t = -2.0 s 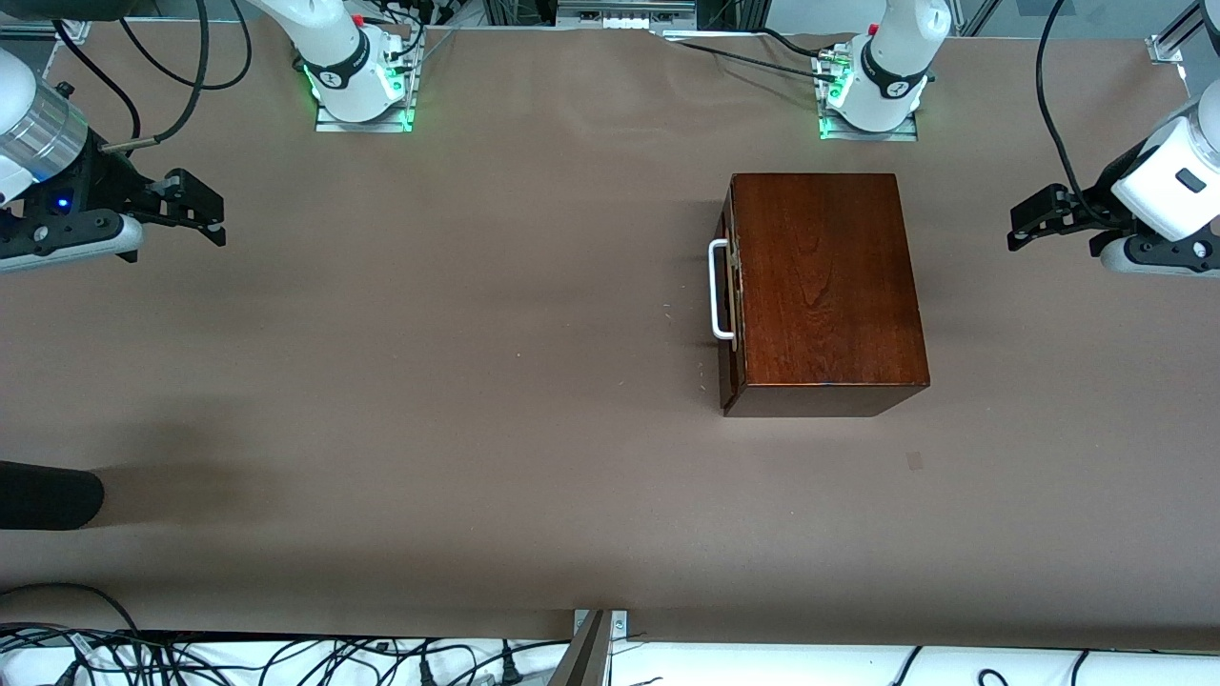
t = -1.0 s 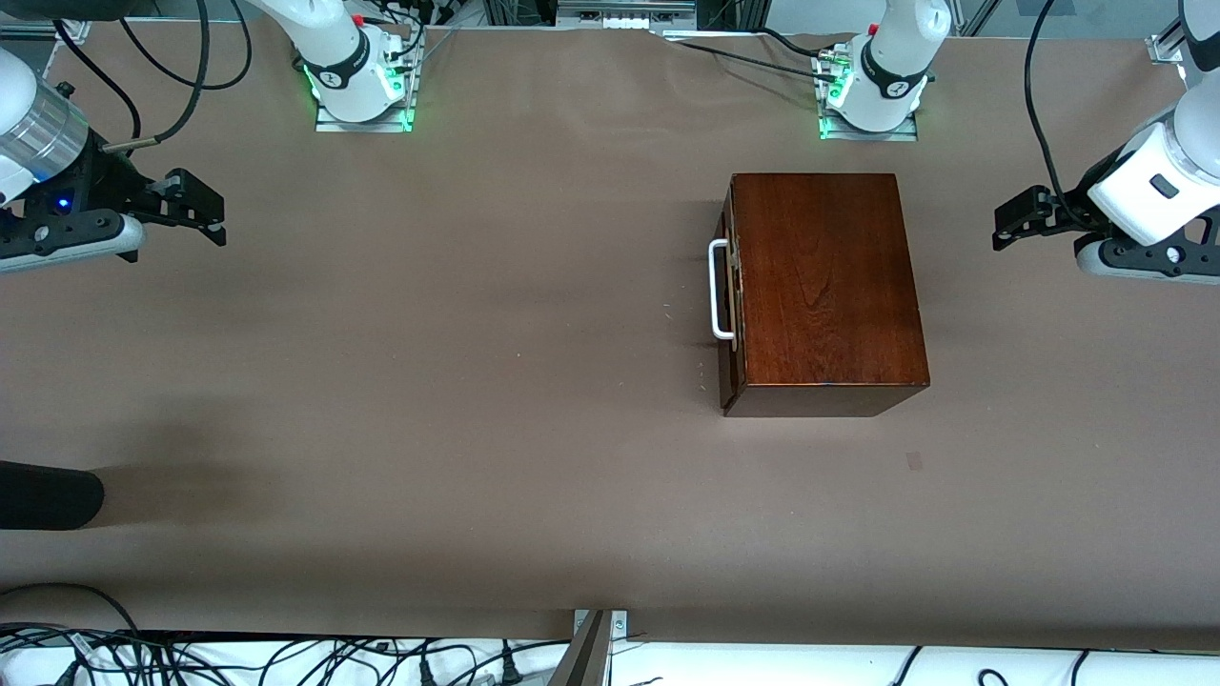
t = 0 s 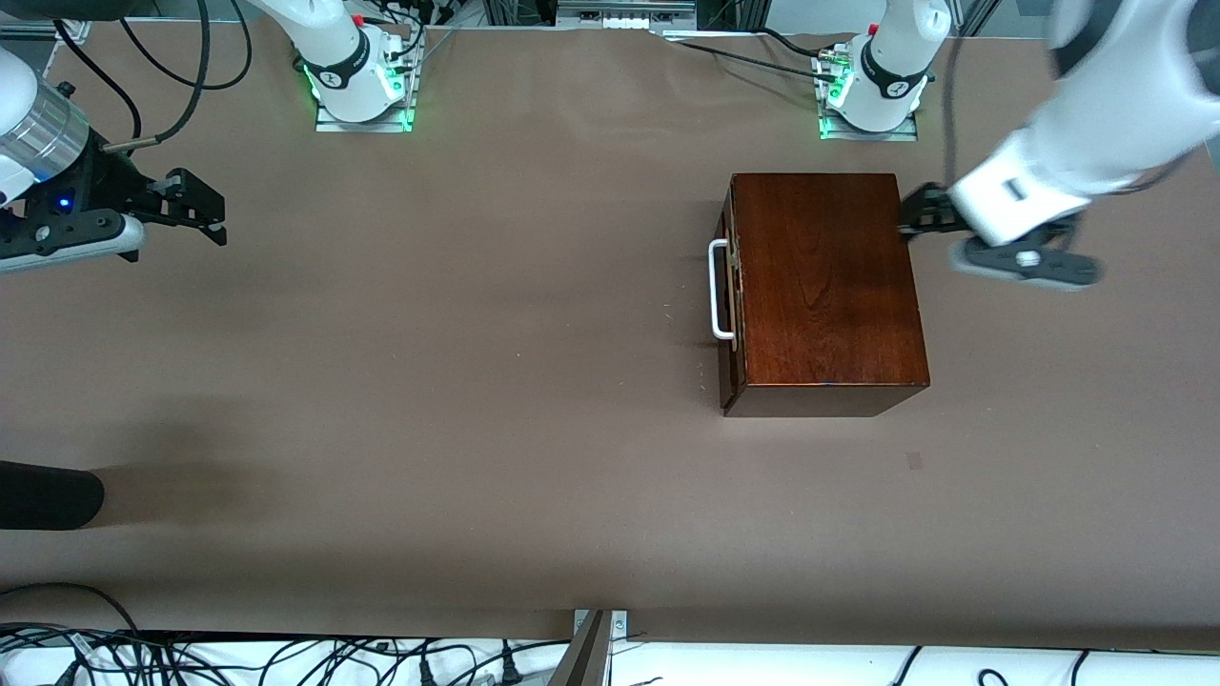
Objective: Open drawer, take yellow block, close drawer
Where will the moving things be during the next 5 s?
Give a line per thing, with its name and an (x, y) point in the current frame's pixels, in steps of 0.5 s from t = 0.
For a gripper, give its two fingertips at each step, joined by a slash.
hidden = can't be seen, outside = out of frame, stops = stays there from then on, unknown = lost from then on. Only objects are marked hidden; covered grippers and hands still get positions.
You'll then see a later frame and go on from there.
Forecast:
wooden drawer with white handle: (728, 292) (728, 292) (728, 292) (728, 292) (728, 292) (728, 292) (722, 292) (714, 292) (708, 292) (702, 292) (698, 292)
yellow block: hidden hidden hidden hidden hidden hidden (736, 271) (723, 271) (710, 271) (698, 271) (688, 271)
robot's left gripper: (909, 235)/(983, 249) (716, 222)/(783, 232) (657, 250)/(715, 252) (669, 272)/(724, 273) (667, 284)/(720, 286) (664, 290)/(716, 291) (643, 292)/(695, 289) (621, 295)/(673, 290) (591, 291)/(643, 287) (588, 291)/(641, 287) (597, 271)/(654, 263)

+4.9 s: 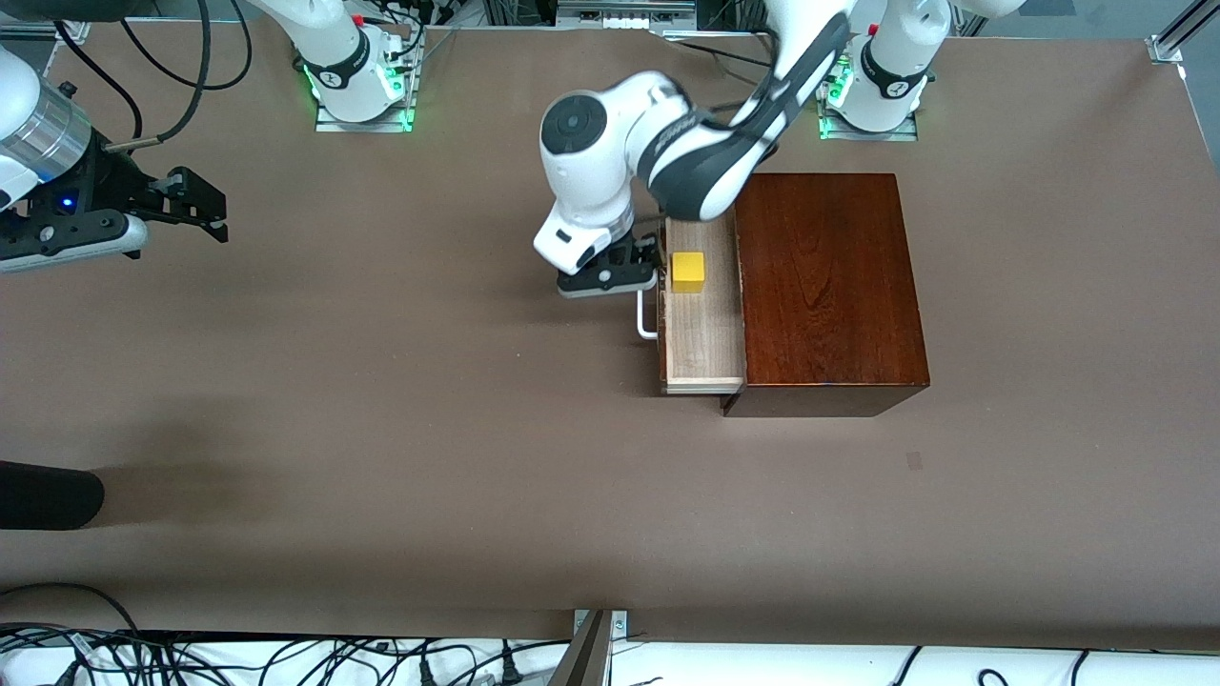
robot's left gripper: (587, 282)/(642, 276) (685, 251)/(751, 241) (902, 270)/(980, 281) (1009, 246)/(1088, 261) (1012, 238)/(1092, 249) (1011, 242)/(1091, 249) (1009, 242)/(1088, 249) (1008, 242)/(1088, 249) (1005, 250)/(1084, 258) (1003, 272)/(1081, 280) (1003, 272)/(1082, 280)
robot's right gripper: (142, 251)/(221, 237) (139, 263)/(216, 250) (219, 264)/(293, 240) (354, 250)/(409, 202) (525, 249)/(553, 192) (674, 245)/(677, 193) (692, 268)/(684, 220) (689, 275)/(680, 228) (689, 279)/(683, 232) (691, 287)/(686, 242) (689, 287)/(687, 260)

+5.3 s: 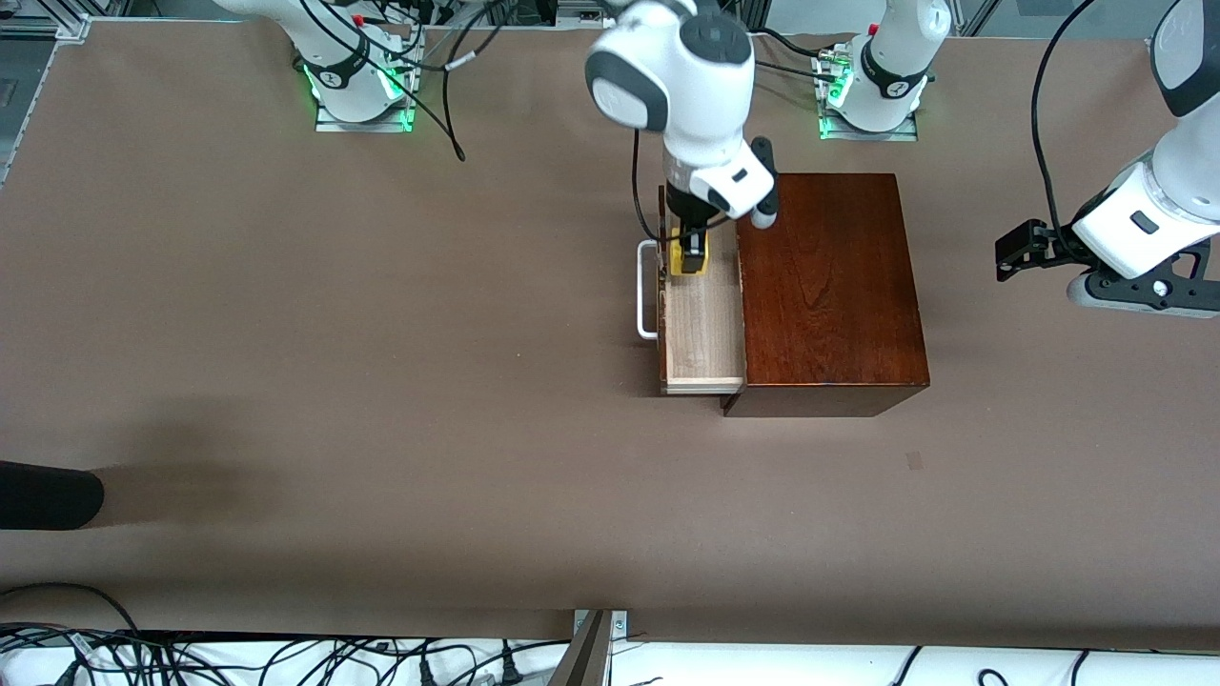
wooden drawer with white handle: (698, 292) (698, 292) (698, 292) (698, 292) (698, 292) (698, 292) (698, 292) (698, 292) (707, 292) (722, 292) (725, 292)
yellow block: (688, 255) (552, 283) (415, 310) (328, 327) (309, 330) (322, 339) (337, 334) stops
robot's left gripper: (1003, 272)/(1082, 280) (999, 272)/(1077, 281) (942, 257)/(1016, 280) (813, 208)/(869, 254) (692, 177)/(727, 232) (624, 212)/(644, 268) (607, 229)/(604, 279) (624, 252)/(613, 299) (641, 262)/(630, 309) (689, 269)/(682, 320) (707, 273)/(703, 325)
robot's right gripper: (689, 271)/(688, 243) (620, 269)/(632, 238) (410, 342)/(445, 309) (289, 324)/(327, 306) (288, 332)/(322, 323) (305, 341)/(337, 335) (323, 335)/(353, 333) (332, 335)/(361, 334) (308, 345)/(354, 338) (242, 332)/(302, 321) (183, 289)/(255, 276)

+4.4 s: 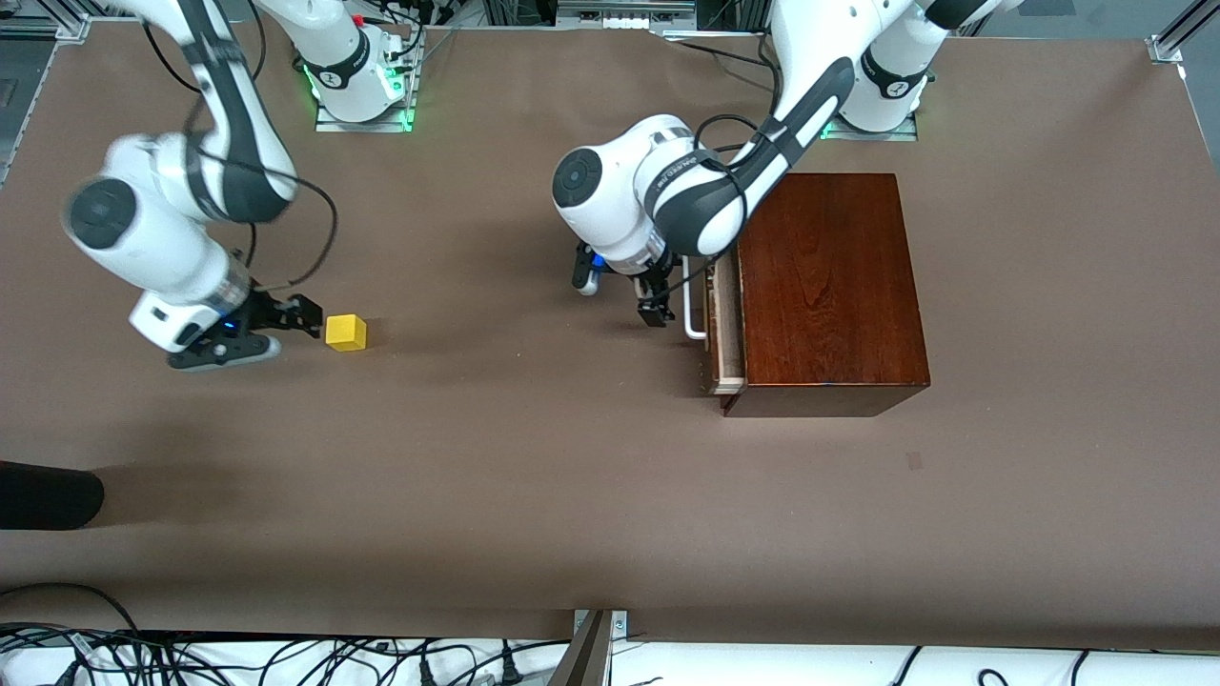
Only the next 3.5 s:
robot's left gripper: (679, 268)/(671, 318) (706, 272)/(701, 324) (712, 275)/(708, 327) (715, 275)/(711, 327) (720, 262)/(725, 319) (835, 254)/(866, 321) (967, 233)/(1041, 271) (1021, 234)/(1106, 240)
robot's right gripper: (257, 342)/(314, 333) (198, 301)/(267, 289) (165, 275)/(241, 260) (155, 274)/(233, 260) stops

